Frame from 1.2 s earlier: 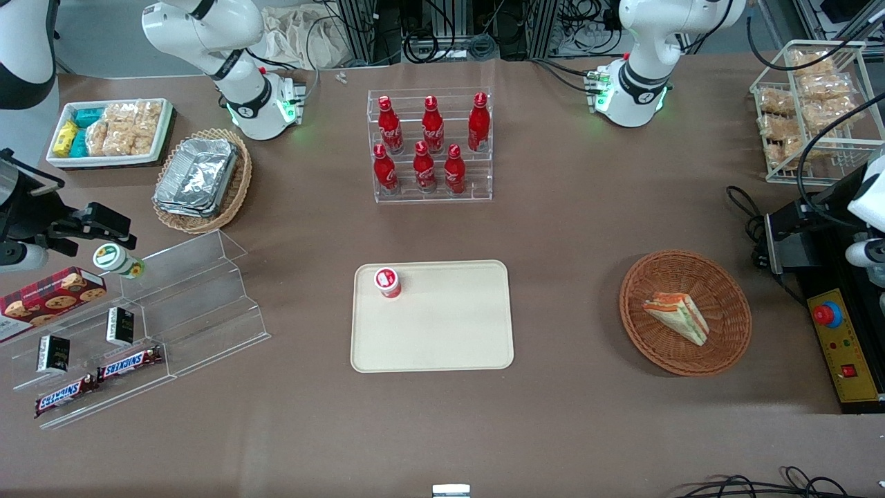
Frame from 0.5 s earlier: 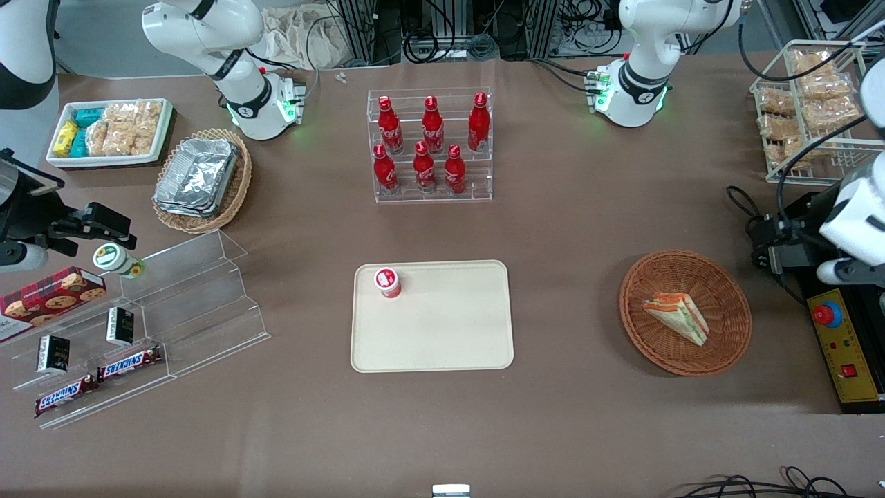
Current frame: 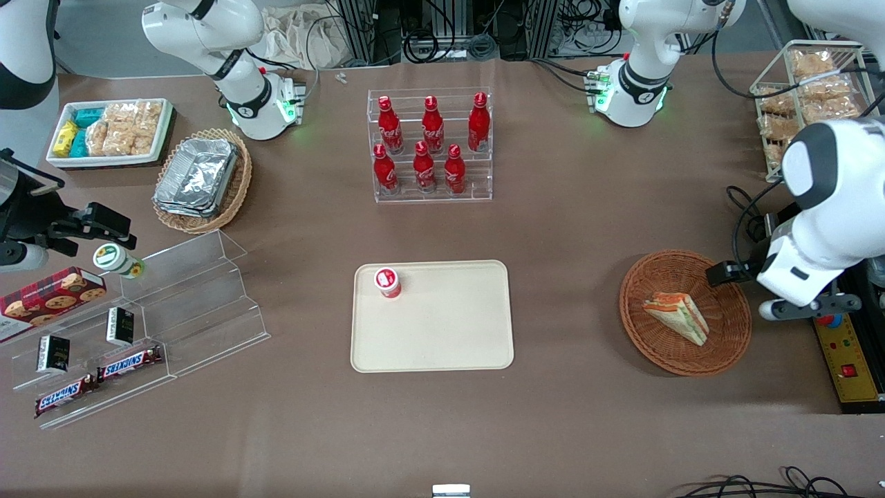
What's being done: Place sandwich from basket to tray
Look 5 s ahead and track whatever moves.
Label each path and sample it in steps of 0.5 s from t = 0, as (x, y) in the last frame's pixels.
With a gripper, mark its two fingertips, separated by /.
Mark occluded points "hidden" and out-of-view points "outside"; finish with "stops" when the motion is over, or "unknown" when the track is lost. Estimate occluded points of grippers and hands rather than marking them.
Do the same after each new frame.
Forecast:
wrapped triangular sandwich: (678, 315) (678, 315) (678, 315) (678, 315) (678, 315) (690, 298) (654, 264) (582, 246) (529, 270) (497, 299) (490, 304)
gripper: (712, 284)/(759, 278) (692, 322)/(727, 302) (678, 329)/(704, 303) (676, 330)/(700, 304) (677, 325)/(690, 309) (692, 311)/(699, 303) (669, 263)/(676, 258) (583, 245)/(591, 243) (527, 263)/(534, 262) (487, 291)/(493, 292) (485, 299)/(491, 299)

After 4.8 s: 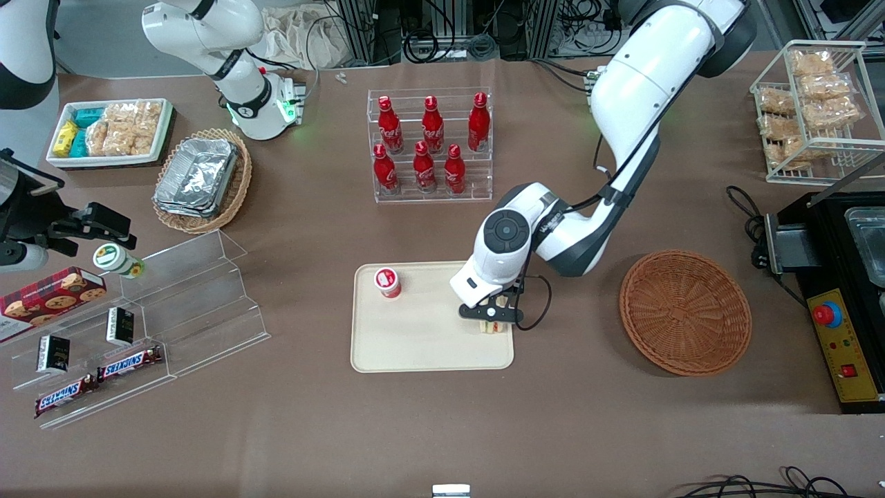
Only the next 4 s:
gripper: (485, 297)/(491, 298) (479, 299)/(497, 301) (484, 288)/(524, 292) (561, 253)/(611, 261) (624, 227)/(681, 233) (682, 234)/(742, 233) (706, 233)/(766, 229) (682, 229)/(742, 227) (665, 227)/(723, 225)

